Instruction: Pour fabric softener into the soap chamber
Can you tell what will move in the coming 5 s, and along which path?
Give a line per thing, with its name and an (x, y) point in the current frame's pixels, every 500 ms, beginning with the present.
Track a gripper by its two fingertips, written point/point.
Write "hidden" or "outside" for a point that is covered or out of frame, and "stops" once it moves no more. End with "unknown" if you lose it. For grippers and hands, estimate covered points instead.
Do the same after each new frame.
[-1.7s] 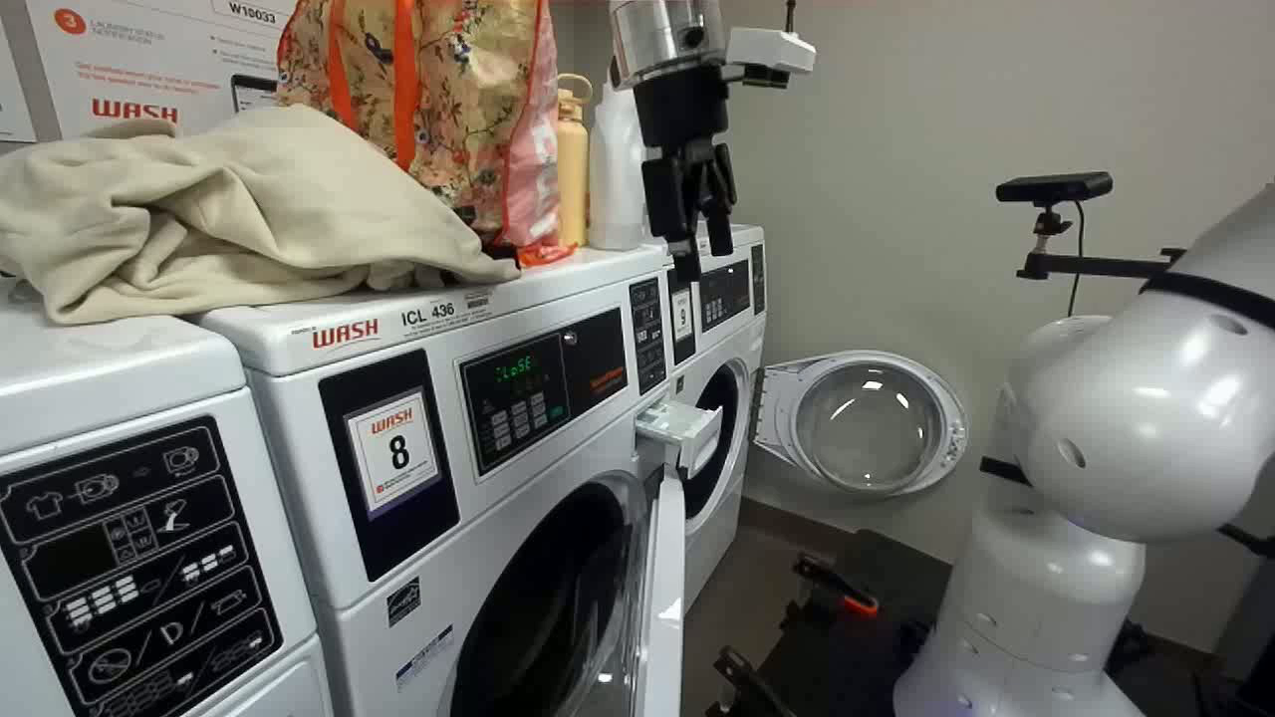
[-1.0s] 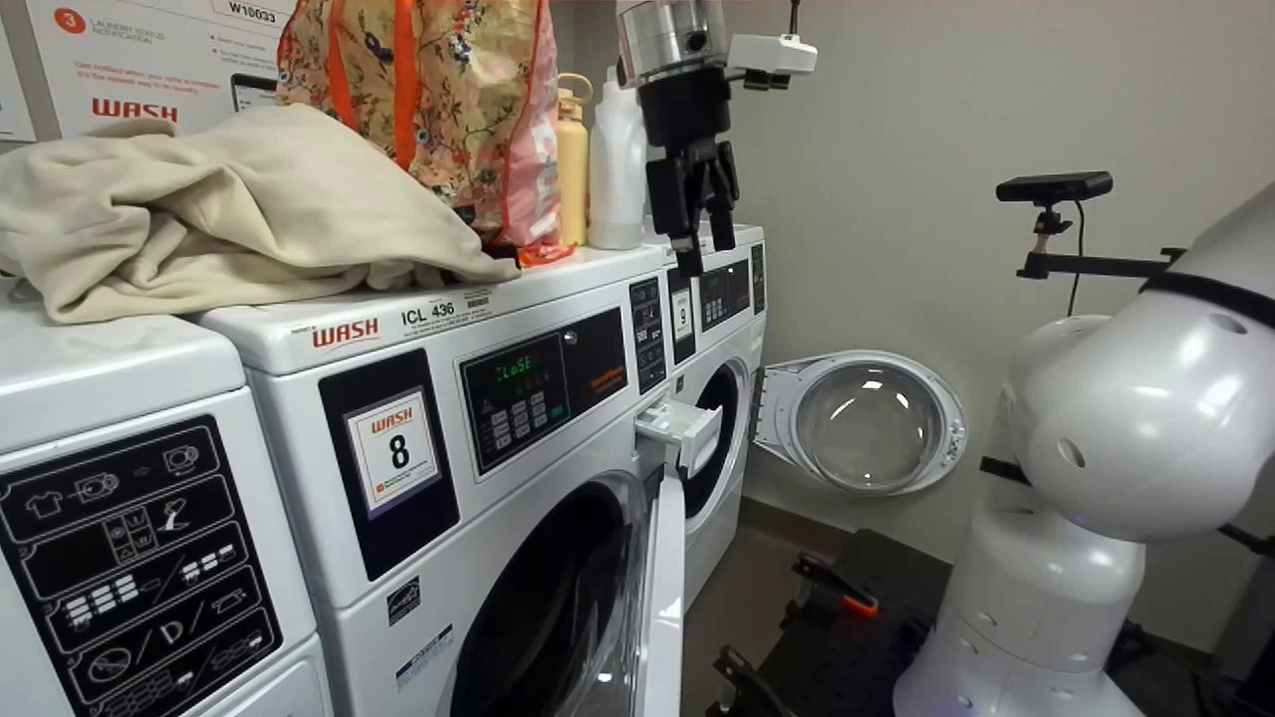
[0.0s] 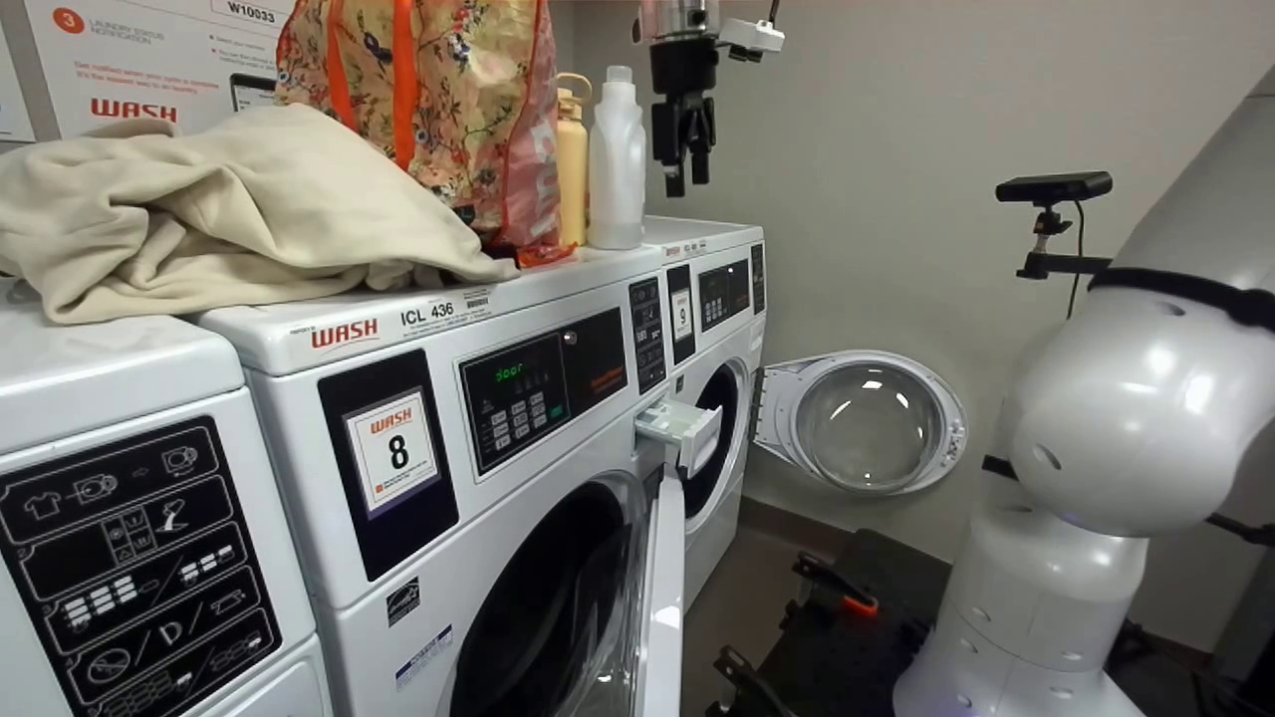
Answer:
gripper: (697, 183)/(674, 195) (706, 153)/(698, 164) (679, 175)/(681, 185) (683, 165)/(691, 173) (683, 163)/(698, 164) (663, 173)/(680, 173) (664, 170)/(681, 175) (658, 167)/(671, 176) (657, 171)/(670, 180) (649, 172)/(661, 178) (639, 180)/(650, 186)

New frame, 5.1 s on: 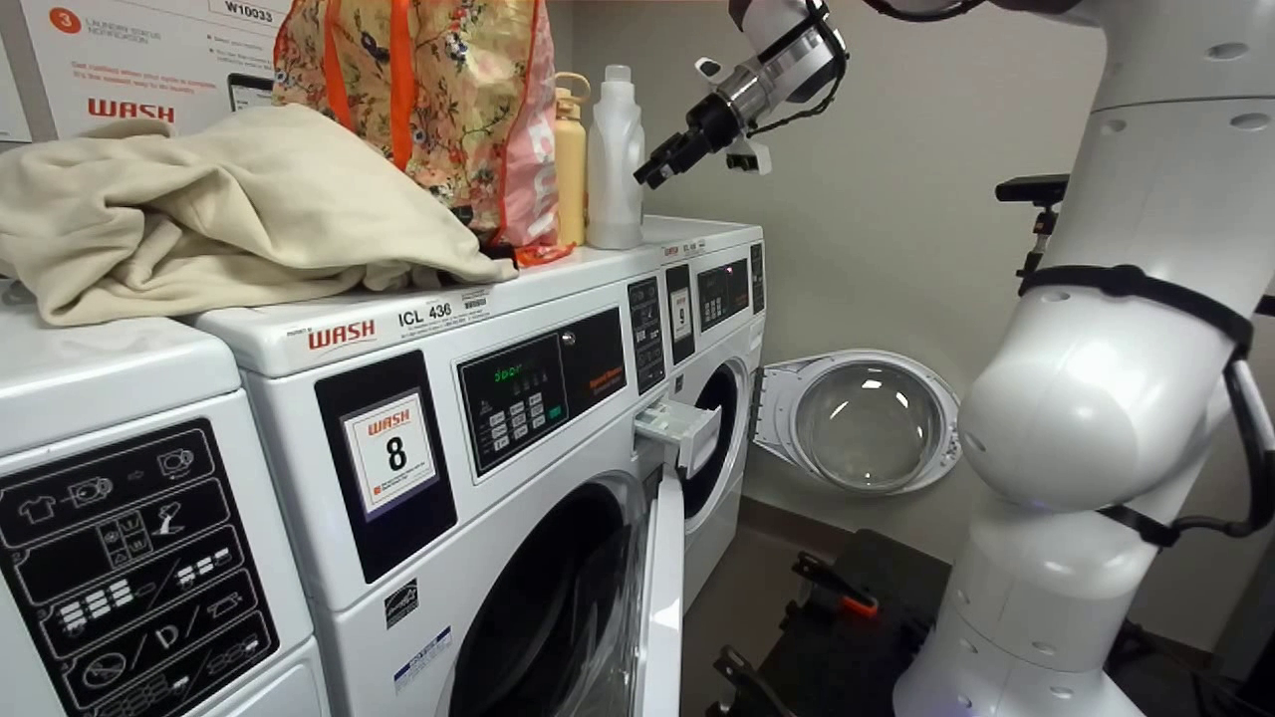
white plastic fabric softener bottle: (616, 163) (616, 163) (615, 163) (614, 163) (612, 163) (613, 162) (615, 161) (621, 161) (636, 158) (652, 141) (649, 150)
gripper: (638, 179)/(649, 186) (631, 173)/(642, 181) (627, 165)/(633, 175) (616, 167)/(620, 176) (614, 168)/(617, 176) (614, 170)/(615, 173) (615, 173)/(615, 174) (618, 171)/(618, 172) (635, 168)/(634, 168) (655, 147)/(655, 146) (649, 154)/(648, 152)

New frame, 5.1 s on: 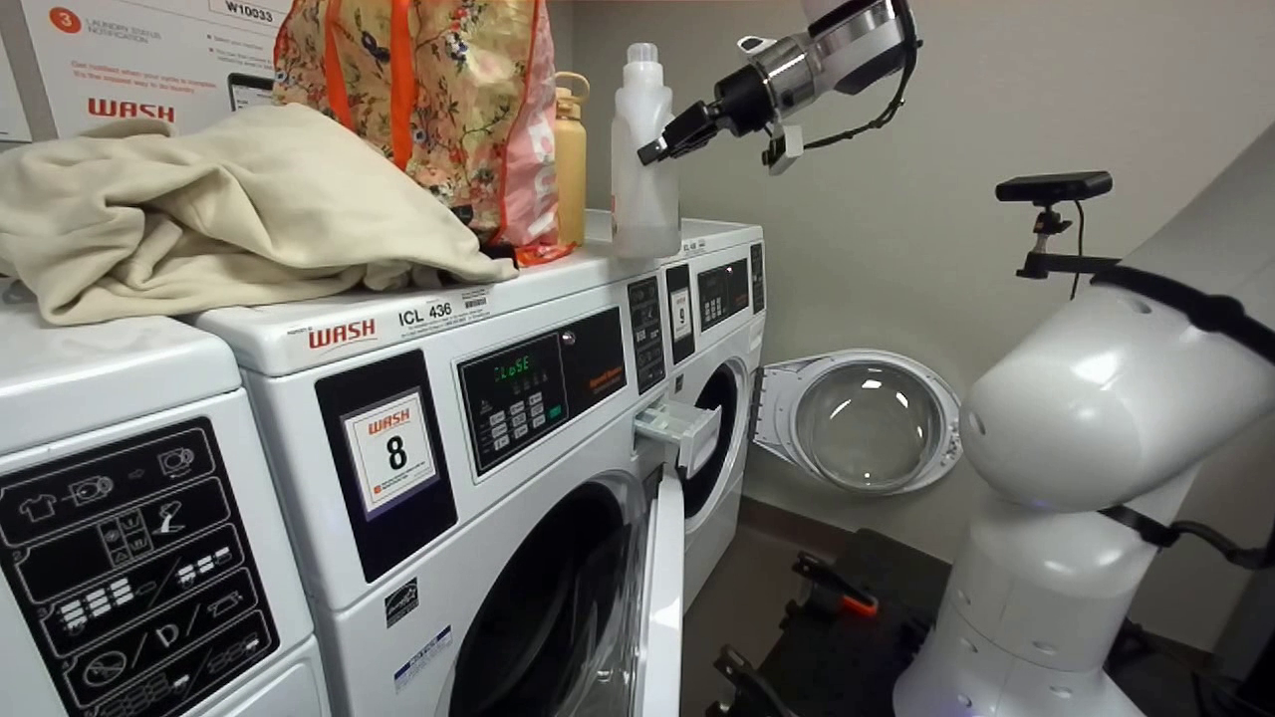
white plastic fabric softener bottle: (645, 157) (653, 185) (667, 222) (672, 259) (668, 293) (665, 323) (661, 353) (656, 377) (637, 363) (635, 367) (633, 372)
gripper: (643, 163)/(641, 160) (639, 179)/(635, 176) (654, 224)/(648, 218) (654, 222)/(647, 213) (658, 248)/(652, 236) (653, 269)/(649, 256) (672, 299)/(672, 284) (671, 318)/(673, 303) (656, 311)/(659, 297) (650, 327)/(653, 313) (651, 330)/(654, 315)

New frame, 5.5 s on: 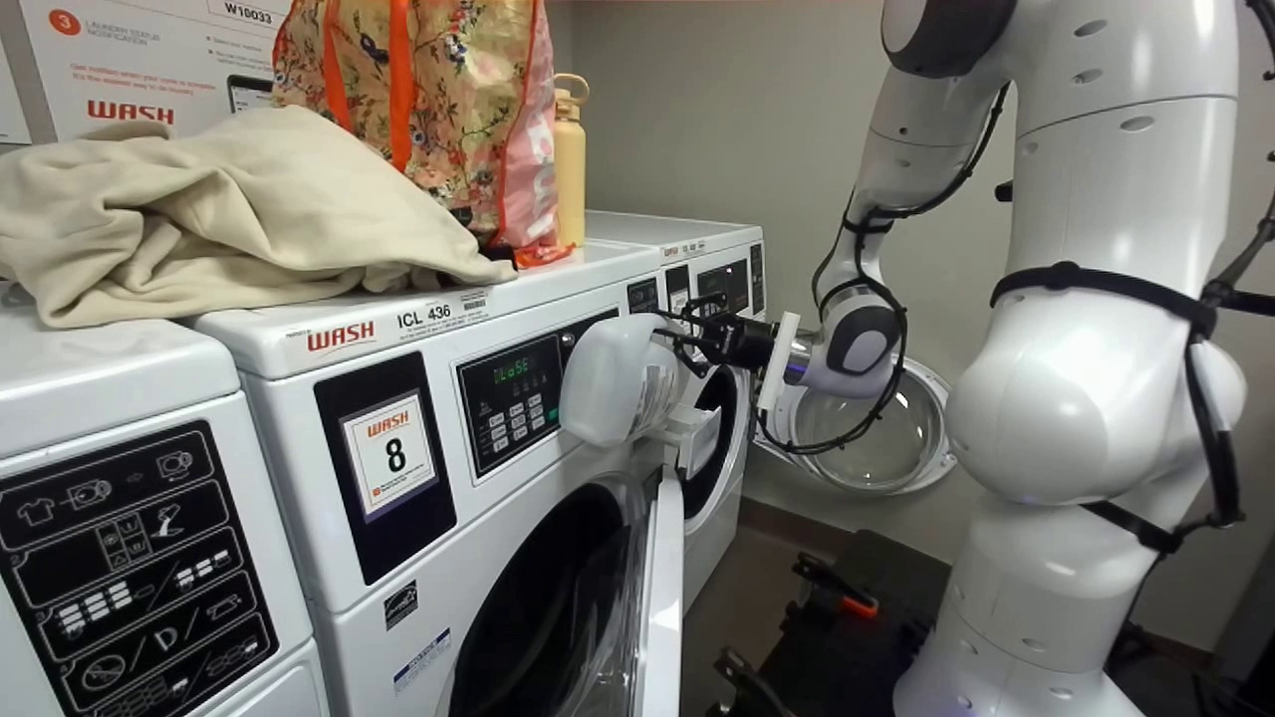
white plastic fabric softener bottle: (632, 376) (632, 376) (632, 376) (634, 383) (637, 394) (641, 406) (632, 349) (630, 273) (642, 168) (642, 128) (629, 143)
gripper: (652, 330)/(655, 315) (652, 330)/(655, 315) (652, 330)/(655, 315) (651, 333)/(654, 319) (648, 355)/(650, 341) (648, 360)/(648, 347) (635, 316)/(634, 304) (626, 244)/(624, 234) (636, 149)/(633, 142) (629, 119)/(623, 115) (608, 150)/(601, 148)

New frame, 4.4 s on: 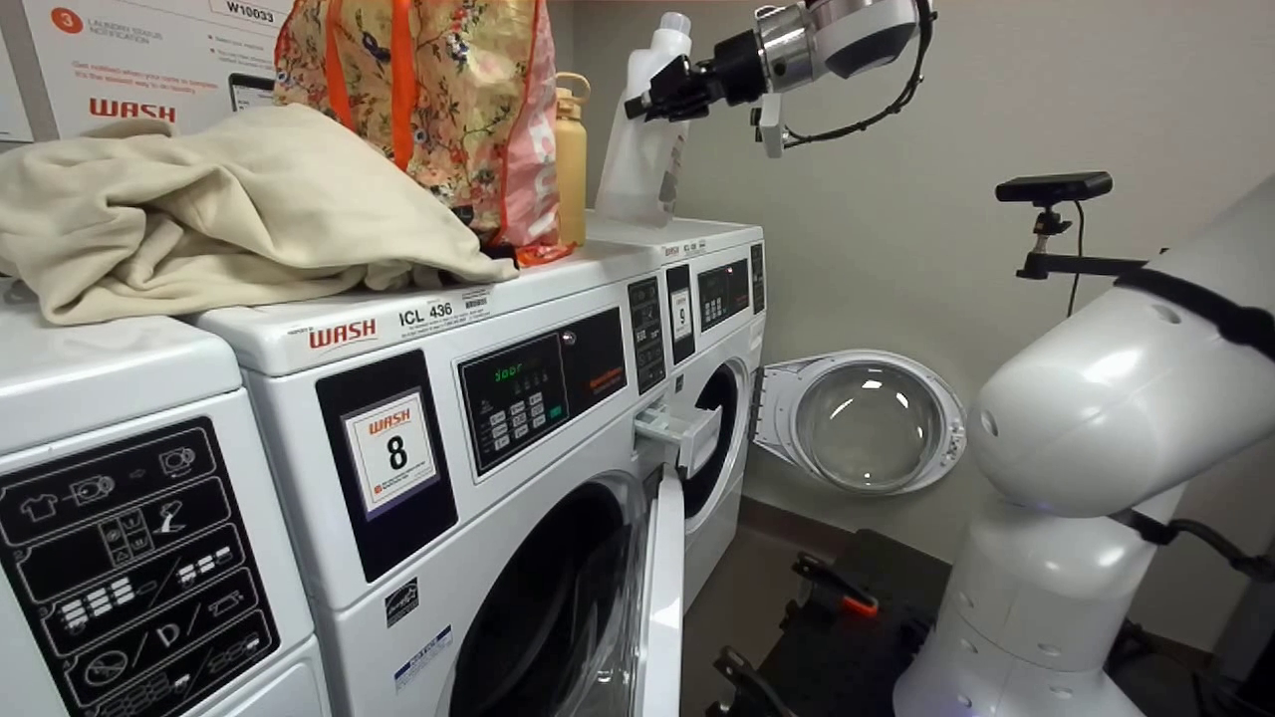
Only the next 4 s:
white plastic fabric softener bottle: (645, 125) (631, 140) (625, 154) (618, 161) stops
gripper: (633, 118)/(628, 113) (611, 142)/(604, 140) (604, 167)/(597, 166) (605, 161)/(595, 160) (615, 134)/(592, 133) (620, 121)/(596, 123) (629, 104)/(607, 111) (638, 80)/(620, 90) (633, 69)/(622, 79)

